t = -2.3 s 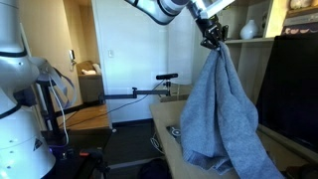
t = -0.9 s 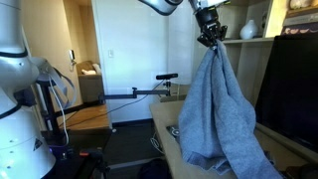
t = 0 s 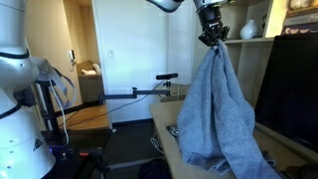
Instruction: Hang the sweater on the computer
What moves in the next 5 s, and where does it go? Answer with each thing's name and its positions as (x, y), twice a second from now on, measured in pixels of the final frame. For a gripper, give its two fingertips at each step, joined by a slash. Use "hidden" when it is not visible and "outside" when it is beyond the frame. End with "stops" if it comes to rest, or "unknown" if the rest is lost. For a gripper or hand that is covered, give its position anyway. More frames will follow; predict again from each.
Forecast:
grey sweater: (220, 122) (222, 120) (224, 119) (223, 119) (231, 117) (242, 111) (251, 107) (255, 106) (255, 107) (255, 108) (256, 105)
gripper: (221, 54)/(220, 54) (228, 48)/(227, 48) (230, 48)/(229, 48) (230, 48)/(229, 49) (241, 42)/(240, 43) (255, 33)/(254, 33) (272, 22)/(271, 22) (280, 20)/(279, 21) (280, 20)/(279, 21) (280, 27)/(279, 28) (288, 19)/(288, 19)

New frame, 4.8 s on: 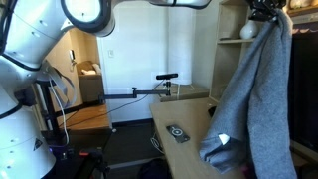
grey sweater: (257, 107) (255, 103) (258, 99) (261, 95) (264, 89) (266, 83) (267, 80) (268, 78) (278, 88) (288, 97) (287, 96)
gripper: (285, 23)/(284, 23) (294, 16)/(293, 17) (307, 12)/(306, 13) outside outside outside outside outside outside outside outside

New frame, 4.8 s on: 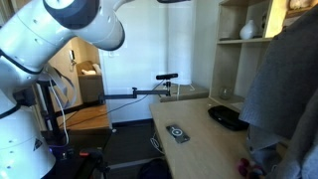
grey sweater: (287, 96) (287, 96) (286, 96) (285, 96) (284, 95) (284, 95) (284, 94) (284, 95) (283, 97) (280, 101) (277, 104)

